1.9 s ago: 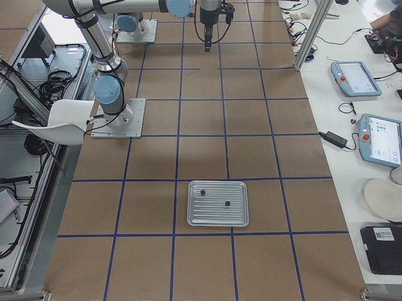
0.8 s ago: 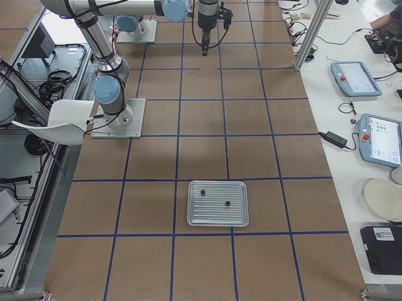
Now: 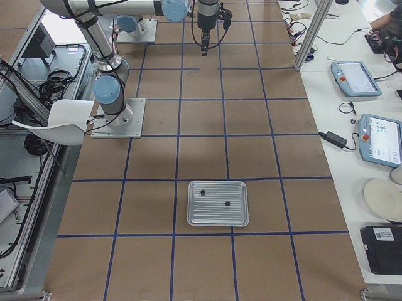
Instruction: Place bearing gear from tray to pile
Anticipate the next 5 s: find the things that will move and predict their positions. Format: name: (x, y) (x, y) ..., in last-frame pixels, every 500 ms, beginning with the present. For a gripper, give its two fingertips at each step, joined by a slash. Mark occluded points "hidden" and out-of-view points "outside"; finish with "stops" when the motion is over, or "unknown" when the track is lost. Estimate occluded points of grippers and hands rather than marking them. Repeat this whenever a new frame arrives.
robot's right gripper: (205, 42)/(204, 55) (206, 42)/(204, 55) (206, 45)/(204, 58) (208, 66)/(207, 81) (206, 99)/(208, 117) (199, 140)/(203, 159) (203, 169)/(212, 187) (203, 182)/(212, 199) (200, 183)/(208, 200) (197, 185)/(205, 201) (198, 190)/(202, 199)

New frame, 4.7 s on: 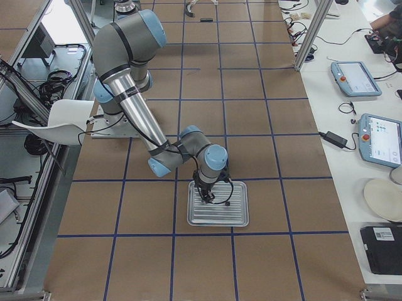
small black bearing gear: hidden hidden hidden hidden (214, 124) (212, 100) (210, 73) (207, 64) (203, 65) hidden hidden
robot's left gripper: outside outside outside outside outside outside outside outside (214, 3)/(214, 10) (211, 23)/(212, 31) (208, 45)/(210, 54)
robot's right gripper: (196, 186)/(204, 201) (198, 190)/(202, 198) (200, 193)/(202, 196) (205, 174)/(207, 177) (212, 124)/(213, 128) (214, 82)/(214, 85) (211, 62)/(211, 65) (204, 60)/(204, 62) (203, 54)/(203, 60) (216, 58)/(214, 69) (224, 75)/(222, 87)

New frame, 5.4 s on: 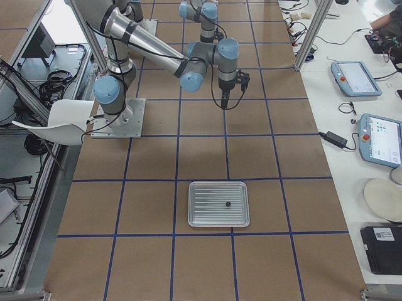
small black bearing gear: hidden hidden (203, 63) (207, 48) (211, 30) (215, 12) (211, 13) (207, 14) stops
small black bearing gear: (228, 204) (228, 204) (228, 204) (228, 204) (228, 204) (228, 204) hidden hidden hidden (234, 135) (229, 90)
robot's left gripper: (204, 55)/(205, 64) (203, 59)/(203, 68) (203, 62)/(204, 65) (210, 53)/(210, 56) (218, 27)/(219, 30) (214, 12)/(214, 14) (210, 10)/(210, 12) (210, 6)/(210, 12) outside/(213, 4) outside/(217, 2) outside
robot's right gripper: (227, 97)/(224, 111) (223, 129)/(223, 145) (227, 159)/(229, 177) (231, 178)/(235, 197) (228, 191)/(232, 208) (227, 194)/(230, 210) (227, 199)/(229, 207) (225, 201)/(226, 206) (226, 180)/(227, 185) (235, 129)/(236, 134) (231, 80)/(232, 84)

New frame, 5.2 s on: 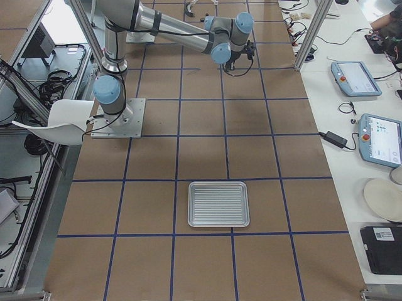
small black bearing gear: (227, 70) (217, 68) (207, 66) (202, 65) (202, 65) (202, 65) (202, 65) (202, 65) (202, 65) (203, 63) hidden
robot's left gripper: outside outside outside outside (208, 3)/(210, 11) (206, 30)/(208, 39) (203, 49)/(203, 59) (202, 58)/(203, 68) (202, 62)/(202, 68) (204, 62)/(204, 65) (211, 48)/(212, 51)
robot's right gripper: (226, 68)/(227, 71) (211, 60)/(211, 64) (203, 59)/(202, 62) (210, 51)/(209, 63) (216, 45)/(215, 57) (210, 41)/(209, 53) (207, 43)/(207, 55) (209, 48)/(209, 60) (207, 47)/(207, 59) stops

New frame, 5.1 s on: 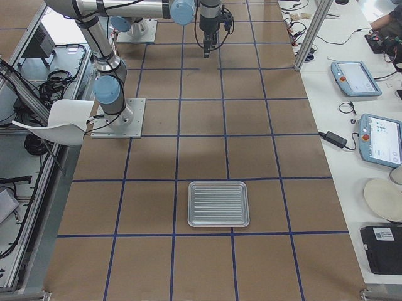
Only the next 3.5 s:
robot's left gripper: (213, 45)/(213, 47) (213, 23)/(213, 26) (207, 10)/(207, 12) (207, 8)/(207, 10) (209, 4)/(208, 9) outside outside outside

